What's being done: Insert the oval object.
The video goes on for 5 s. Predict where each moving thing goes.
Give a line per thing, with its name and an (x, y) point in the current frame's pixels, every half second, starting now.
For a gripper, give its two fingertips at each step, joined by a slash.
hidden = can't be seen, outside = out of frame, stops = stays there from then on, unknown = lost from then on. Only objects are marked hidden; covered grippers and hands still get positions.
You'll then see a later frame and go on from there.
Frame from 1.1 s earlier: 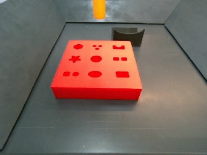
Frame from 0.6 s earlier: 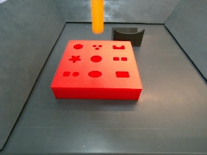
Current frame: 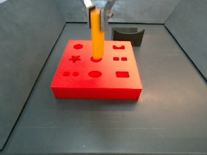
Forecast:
orange oval peg: (97, 34) (97, 45) (96, 47) (97, 48) (98, 51) (97, 56) (96, 58) (96, 58) (96, 58) (96, 59) (95, 63)
gripper: (105, 30)/(90, 27) (102, 42)/(92, 36) (98, 46)/(93, 38) (96, 47)/(97, 39) (97, 50)/(98, 43) (94, 57)/(98, 49) (93, 58)/(97, 50) (95, 58)/(97, 49) (95, 57)/(97, 49) (95, 58)/(96, 49) (94, 62)/(95, 54)

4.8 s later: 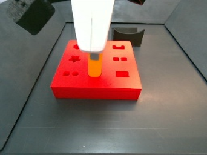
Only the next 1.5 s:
orange oval peg: (95, 61) (95, 67) hidden hidden
gripper: (94, 59)/(95, 51) (94, 67)/(95, 59) (94, 76)/(95, 67) (93, 76)/(95, 67)

